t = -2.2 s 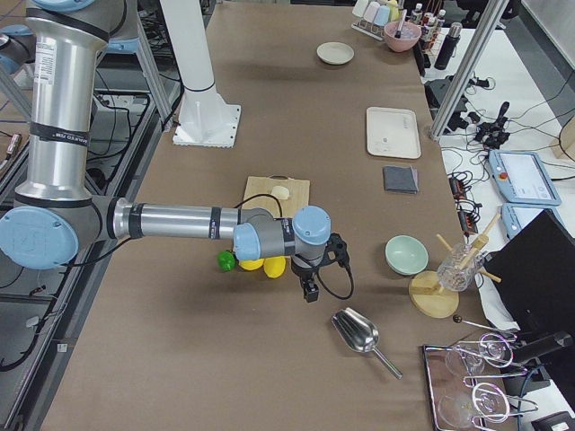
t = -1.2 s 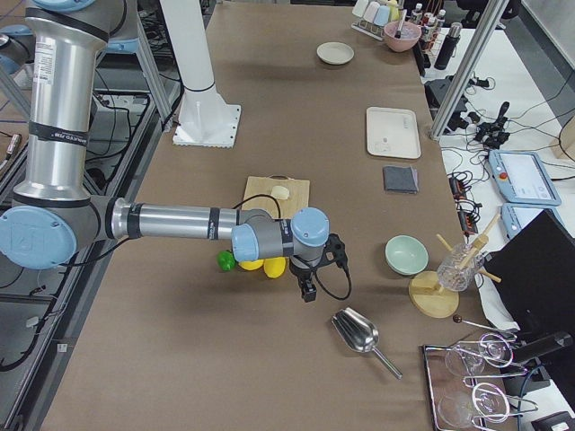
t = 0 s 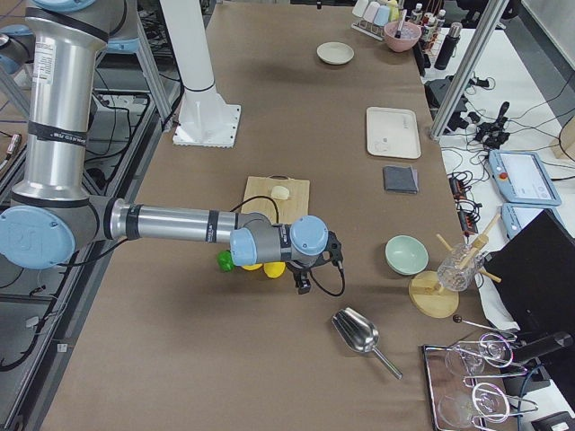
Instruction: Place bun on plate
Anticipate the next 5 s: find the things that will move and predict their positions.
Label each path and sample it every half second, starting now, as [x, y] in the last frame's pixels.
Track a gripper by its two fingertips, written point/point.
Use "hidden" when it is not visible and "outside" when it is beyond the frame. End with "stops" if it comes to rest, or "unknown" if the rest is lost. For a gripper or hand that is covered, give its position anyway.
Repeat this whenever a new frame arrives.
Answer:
round cream plate: [335, 53] [335, 53] [335, 53] [335, 53] [333, 54] [331, 56] [329, 74] [327, 92] [311, 119] [309, 124] [307, 127]
robot's left gripper: [320, 4]/[317, 9] [327, 15]/[325, 21] [329, 32]/[327, 38] [327, 39]/[325, 46] [327, 42]/[325, 48] [329, 47]/[329, 47] [334, 49]/[334, 49] [319, 83]/[319, 83] [304, 107]/[304, 108] [300, 112]/[300, 112] [300, 112]/[300, 113]
robot's right gripper: [291, 258]/[299, 286] [290, 255]/[299, 283] [291, 257]/[303, 285] [291, 254]/[304, 281] [292, 252]/[305, 279] [300, 252]/[312, 279] [309, 208]/[317, 234] [299, 172]/[302, 195] [283, 179]/[286, 198] [278, 183]/[280, 201] [278, 188]/[279, 199]

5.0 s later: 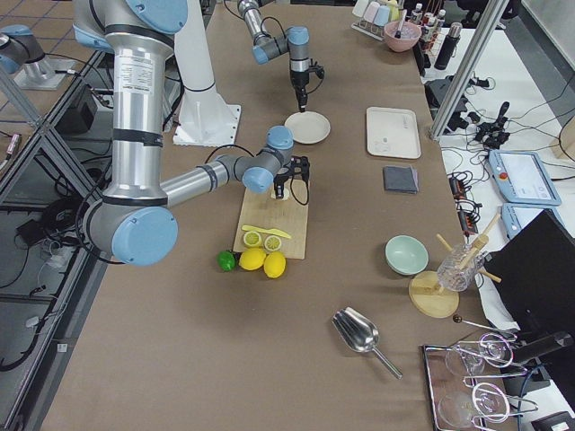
pale bun: [280, 192] [288, 176] [294, 153] [301, 129] stops
robot's left gripper: [300, 112]/[300, 113] [301, 102]/[306, 109] [307, 74]/[308, 82] [310, 57]/[310, 65] [310, 55]/[310, 63] [310, 56]/[310, 63] [311, 56]/[311, 64] [320, 35]/[318, 42] [317, 7]/[315, 13] [313, 0]/[310, 7] outside/[313, 4]
robot's right gripper: [278, 188]/[279, 199] [285, 175]/[286, 182] [302, 134]/[302, 141] [303, 118]/[304, 125] [300, 122]/[301, 128] [300, 125]/[302, 132] [304, 118]/[307, 133] [323, 144]/[327, 162] [329, 231]/[343, 253] [316, 280]/[329, 308] [311, 286]/[324, 315]

